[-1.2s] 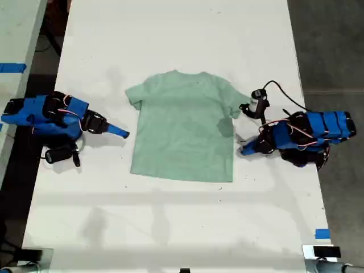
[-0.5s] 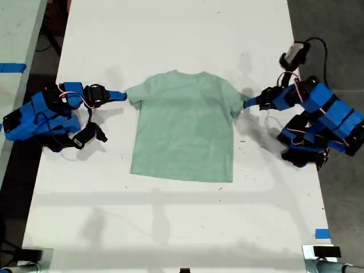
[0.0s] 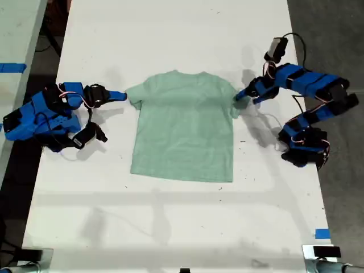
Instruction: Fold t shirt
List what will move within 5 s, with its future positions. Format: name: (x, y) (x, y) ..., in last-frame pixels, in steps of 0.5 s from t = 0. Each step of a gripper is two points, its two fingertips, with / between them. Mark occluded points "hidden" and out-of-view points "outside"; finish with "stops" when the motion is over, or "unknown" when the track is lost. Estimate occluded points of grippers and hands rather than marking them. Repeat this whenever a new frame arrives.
robot's right gripper: (256, 99)/(244, 95) (251, 91)/(250, 90) (215, 88)/(214, 88) (195, 96)/(183, 97) (239, 105)/(238, 104) (240, 130)/(240, 130) (239, 129)/(239, 129) stops

